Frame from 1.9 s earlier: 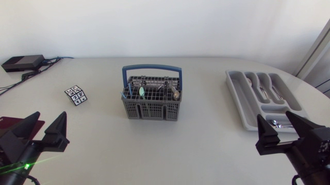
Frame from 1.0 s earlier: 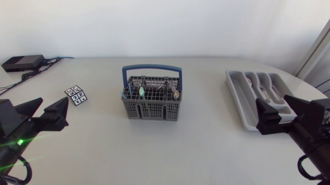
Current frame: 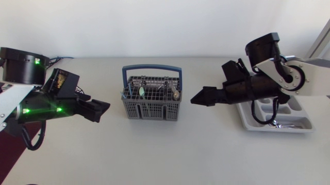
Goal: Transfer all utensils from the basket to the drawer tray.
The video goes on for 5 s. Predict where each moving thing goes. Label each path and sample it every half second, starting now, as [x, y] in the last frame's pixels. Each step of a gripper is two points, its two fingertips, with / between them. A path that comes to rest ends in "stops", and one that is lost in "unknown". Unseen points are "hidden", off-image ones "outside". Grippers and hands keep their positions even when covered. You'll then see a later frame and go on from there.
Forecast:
metal teaspoon: [174, 101] [174, 101] [174, 101] [174, 101] [174, 100] [175, 93] [179, 82] hidden hidden hidden [285, 124]
robot's left gripper: [90, 97]/[111, 106] [95, 97]/[114, 108] [96, 97]/[115, 107] [95, 96]/[115, 107] [96, 95]/[115, 106] [96, 95]/[115, 107] [97, 95]/[116, 106] [99, 96]/[118, 108] [103, 97]/[122, 110] [105, 97]/[123, 111] [108, 98]/[126, 111]
robot's right gripper: [190, 102]/[205, 102] [177, 96]/[187, 95] [171, 95]/[178, 94] [174, 94]/[176, 94] [173, 94]/[173, 94] [174, 86]/[174, 86] [184, 69]/[184, 69] [236, 84]/[236, 84] [286, 111]/[286, 111] [291, 118]/[291, 118] [271, 121]/[290, 123]

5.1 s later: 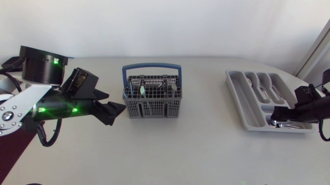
light blue straw: [130, 103] [130, 103] [130, 103] [130, 103] [130, 103] [129, 100] [117, 80] [123, 84] [147, 107] [158, 119] [161, 121]
robot's left gripper: [109, 96]/[127, 108] [115, 80]/[129, 90] [118, 86]/[128, 94] [124, 90]/[128, 93] [126, 91]/[127, 92] [123, 89]/[124, 89] [114, 65]/[114, 65] [109, 56]/[109, 57] [147, 92]/[147, 92] [155, 95]/[155, 95] [156, 96]/[156, 96]
robot's right gripper: [269, 119]/[289, 121] [250, 106]/[272, 104] [232, 105]/[253, 101] [226, 105]/[246, 100] [224, 106]/[245, 101] [224, 107]/[244, 101] [224, 107]/[244, 101] [214, 113]/[233, 101] [180, 131]/[195, 111] [163, 139]/[173, 123] [159, 133]/[163, 128]

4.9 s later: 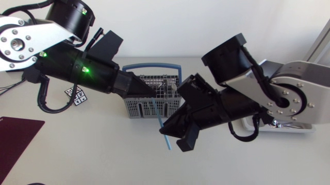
light blue straw: [161, 121] [162, 122] [169, 120] [226, 97] [246, 97] [250, 101] [250, 107] stops
light blue straw: hidden hidden [133, 97] [133, 97] [133, 97] [133, 97] [133, 97] [132, 94] [130, 90] [128, 86] [128, 77]
robot's left gripper: [156, 95]/[156, 96] [155, 95]/[156, 95] [129, 39]/[135, 37] [117, 68]/[125, 72] [117, 80]/[124, 87] [124, 87]/[133, 96] [128, 85]/[137, 93] [132, 85]/[137, 90] [134, 86]/[135, 86] [129, 77]/[129, 77] [121, 55]/[121, 55]
robot's right gripper: [159, 133]/[163, 127] [160, 132]/[160, 132] [167, 134]/[168, 134] [224, 106]/[225, 106] [247, 103]/[248, 103] [245, 108]/[251, 108] [235, 106]/[250, 107] [226, 106]/[242, 105] [222, 104]/[238, 102] [218, 108]/[234, 105] [213, 100]/[230, 95]

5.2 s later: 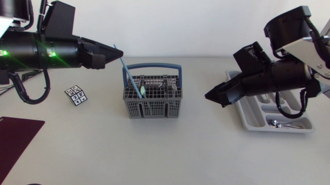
light blue straw: [128, 71] [152, 99] [157, 105] [160, 108] [169, 111] [202, 109] [252, 93] [253, 101] [251, 108] [251, 110] [251, 110]
robot's left gripper: [123, 53]/[123, 53] [148, 78]/[148, 78] [155, 85]/[155, 85] [156, 87]/[156, 87] [149, 69]/[155, 69] [126, 47]/[136, 47] [130, 72]/[141, 78] [134, 82]/[146, 90] [132, 88]/[143, 96] [137, 85]/[146, 91] [141, 88]/[144, 90]
robot's right gripper: [204, 98]/[222, 89] [169, 122]/[184, 103] [158, 127]/[168, 114] [159, 124]/[161, 122] [162, 127]/[163, 127] [209, 113]/[210, 113] [249, 102]/[249, 102] [249, 109]/[252, 109] [239, 109]/[253, 110] [231, 104]/[248, 102] [230, 106]/[247, 105]

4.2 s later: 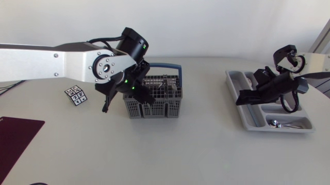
mint green plastic spoon: hidden hidden hidden hidden hidden [143, 70] [162, 89] [170, 96] [171, 94] [179, 104] [207, 116]
robot's left gripper: [134, 87]/[144, 94] [139, 87]/[145, 91] [142, 88]/[143, 88] [142, 81]/[142, 81] [143, 67]/[144, 67] [140, 57]/[140, 58] [159, 72]/[159, 72] [165, 79]/[165, 79] [165, 81]/[165, 81] [156, 65]/[165, 66] [147, 54]/[160, 56]
robot's right gripper: [235, 106]/[251, 105] [231, 103]/[248, 102] [230, 106]/[247, 104] [228, 108]/[245, 106] [225, 106]/[243, 102] [207, 96]/[225, 86] [174, 106]/[191, 89] [164, 107]/[175, 94] [168, 100]/[170, 98] [173, 108]/[173, 107] [206, 120]/[207, 119]

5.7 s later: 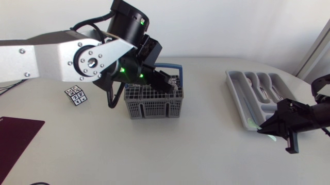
mint green plastic spoon: [261, 129] [287, 117] [285, 124] [284, 124] [283, 123] [283, 123] [283, 123] [283, 123] [283, 123] hidden hidden
robot's left gripper: [157, 73]/[169, 81] [156, 75]/[168, 83] [157, 76]/[169, 84] [157, 79]/[168, 88] [160, 76]/[170, 85] [158, 83]/[167, 91] [158, 84]/[166, 92] [160, 82]/[168, 89] [163, 84]/[164, 85] [163, 78]/[164, 78] [161, 63]/[162, 64]
robot's right gripper: [257, 132]/[257, 131] [286, 121]/[286, 119] [286, 128]/[286, 124] [282, 134]/[278, 115] [266, 123]/[266, 103] [245, 131]/[245, 110] [242, 132]/[242, 111] [239, 133]/[239, 111] [237, 135]/[237, 113] [236, 139]/[236, 117] [234, 140]/[234, 118]

